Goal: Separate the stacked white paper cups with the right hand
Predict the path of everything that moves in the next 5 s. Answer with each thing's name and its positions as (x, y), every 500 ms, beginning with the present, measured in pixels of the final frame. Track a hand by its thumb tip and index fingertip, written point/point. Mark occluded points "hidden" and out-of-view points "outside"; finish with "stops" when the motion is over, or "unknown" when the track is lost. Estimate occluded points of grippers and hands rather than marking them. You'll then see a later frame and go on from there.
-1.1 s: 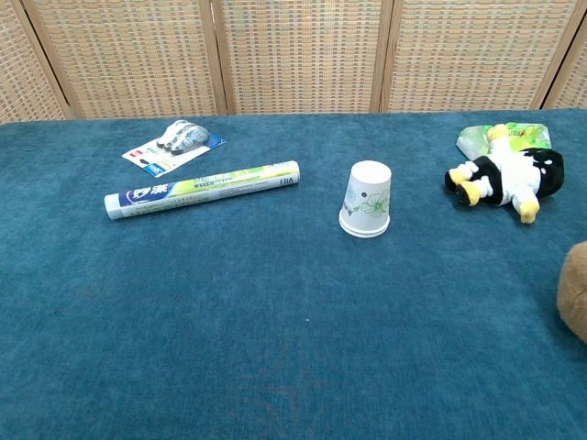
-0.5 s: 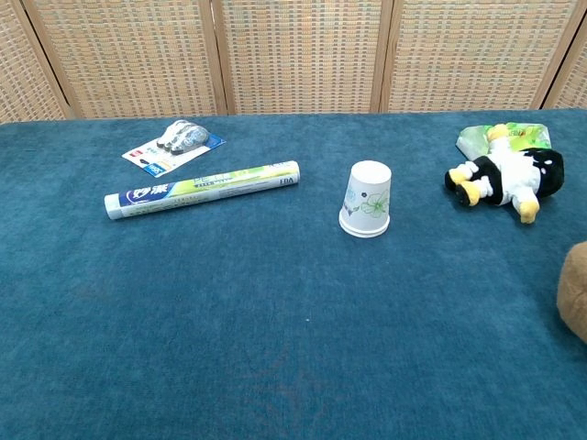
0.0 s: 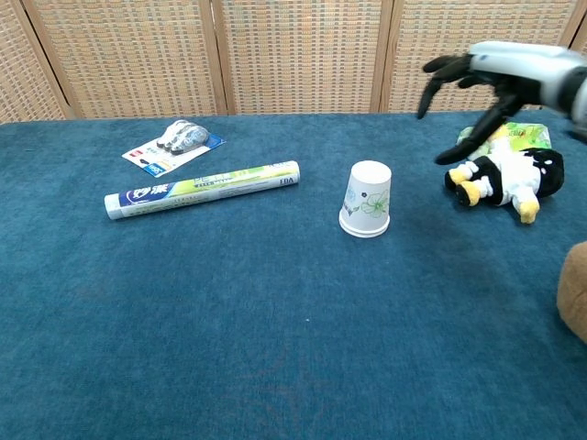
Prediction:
white paper cup with green flower: (366, 197) (366, 197) (366, 197) (366, 197) (365, 197) (358, 186) (346, 168) (341, 162) (350, 173) (368, 155) (412, 149)
white paper cup with blue flower: (365, 202) (365, 202) (365, 202) (365, 202) (364, 202) (357, 191) (345, 173) (340, 168) (343, 209) (343, 214) (343, 214)
right robot hand: (437, 161)/(419, 117) (372, 179)/(362, 141) (369, 186)/(358, 142) (364, 192)/(355, 155) (363, 192)/(357, 162) (357, 180)/(352, 150) (348, 162)/(339, 129) (342, 153)/(334, 120) (350, 168)/(339, 135) (370, 149)/(361, 115) (417, 144)/(404, 109)

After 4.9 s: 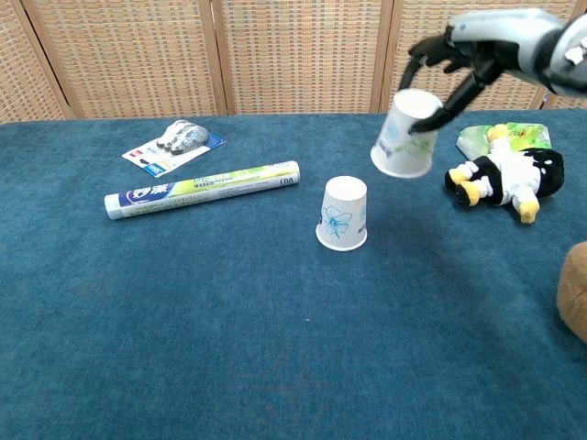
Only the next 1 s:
white paper cup with green flower: (406, 134) (433, 207) (431, 216)
right robot hand: (412, 129)/(400, 93) (436, 202)/(422, 172) (481, 196)/(437, 102)

